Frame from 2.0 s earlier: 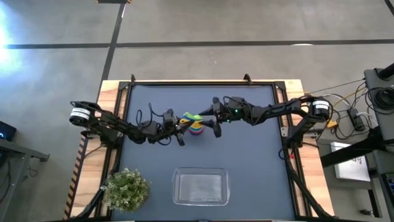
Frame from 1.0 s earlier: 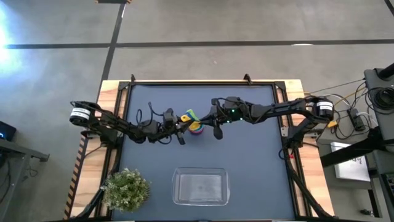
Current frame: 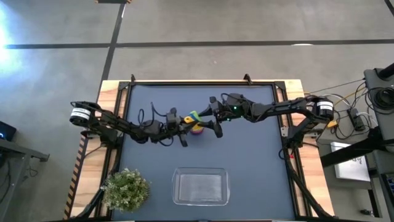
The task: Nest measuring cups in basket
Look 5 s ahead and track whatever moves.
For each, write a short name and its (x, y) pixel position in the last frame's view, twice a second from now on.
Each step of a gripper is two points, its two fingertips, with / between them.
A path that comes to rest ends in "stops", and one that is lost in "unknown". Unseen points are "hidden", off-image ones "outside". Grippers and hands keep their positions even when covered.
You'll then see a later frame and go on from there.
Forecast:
yellow measuring cup: (195, 124) (196, 125) (200, 126) (204, 125) (206, 124) (207, 126) stops
green measuring cup: (197, 120) (199, 121) (202, 123) (206, 122) (207, 120) hidden hidden hidden hidden hidden hidden
robot's left gripper: (198, 120)/(198, 120) (200, 120)/(200, 121) (197, 115)/(199, 120) (191, 117)/(192, 126) (202, 115)/(198, 126) (211, 117)/(205, 126) (207, 117)/(201, 124) (209, 114)/(201, 123) (208, 116)/(202, 122) (206, 116)/(202, 120) (202, 117)/(199, 120)
robot's right gripper: (198, 124)/(197, 116) (198, 123)/(198, 122) (200, 124)/(200, 124) (205, 123)/(205, 122) (206, 121)/(206, 121) (208, 123)/(208, 123) (209, 125)/(209, 125) (209, 127)/(209, 127) (208, 126)/(208, 126) stops

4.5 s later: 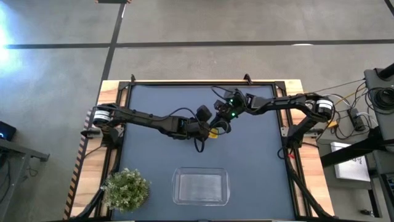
yellow measuring cup: (209, 129) (208, 128) (202, 125) (194, 120) (193, 121) (193, 121) (193, 121) (193, 121) (192, 123) stops
green measuring cup: hidden hidden (203, 126) (195, 123) (195, 122) (195, 122) (194, 122) (193, 121) (192, 122) (191, 124) (191, 126)
robot's left gripper: (206, 116)/(202, 120) (202, 117)/(199, 120) (189, 119)/(188, 123) (182, 119)/(182, 123) (181, 119)/(181, 124) (183, 117)/(182, 122) (189, 113)/(186, 119) (190, 99)/(189, 106) (195, 102)/(194, 105) (187, 111)/(187, 114) (187, 113)/(187, 117)
robot's right gripper: (208, 126)/(208, 126) (207, 124)/(207, 123) (211, 111)/(211, 106) (223, 115)/(223, 108) (226, 117)/(226, 110) stops

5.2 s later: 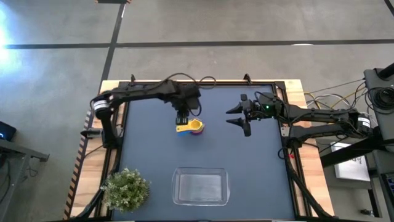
yellow measuring cup: (190, 126) (190, 125) (190, 126) (190, 126) (190, 124) (191, 124) (193, 122) (193, 125) (191, 144) (191, 161) (196, 169)
green measuring cup: (191, 126) (191, 126) (191, 127) (191, 127) (191, 126) (191, 125) (194, 124) (194, 126) (193, 146) (192, 163) (197, 171)
nested blue, red and purple measuring cups: (193, 128) (193, 128) (193, 128) (193, 128) (193, 127) (193, 126) (195, 125) (196, 128) (194, 148) (194, 166) (198, 173)
robot's left gripper: (187, 111)/(187, 114) (185, 120)/(185, 127) (187, 118)/(188, 133) (186, 119)/(186, 133) (183, 119)/(183, 129) (184, 121)/(183, 126) (185, 121)/(185, 126) (186, 119)/(185, 124) (180, 133)/(181, 139) (181, 161)/(181, 167) (190, 174)/(189, 180)

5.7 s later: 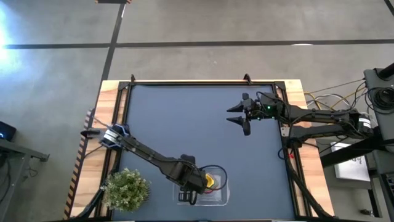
robot's left gripper: (192, 178)/(191, 184) (192, 176)/(191, 188) (191, 173)/(189, 184) (190, 168)/(190, 172) (178, 142)/(178, 142) (160, 123)/(160, 123) (150, 122)/(150, 122) (154, 127)/(154, 127) stops
robot's right gripper: (227, 118)/(227, 111) (227, 118)/(227, 111) (227, 118)/(227, 111) (227, 119)/(228, 113) (235, 122)/(234, 116) (250, 122)/(250, 120) (254, 118)/(254, 118) (250, 121)/(250, 121) (251, 114)/(251, 114) stops

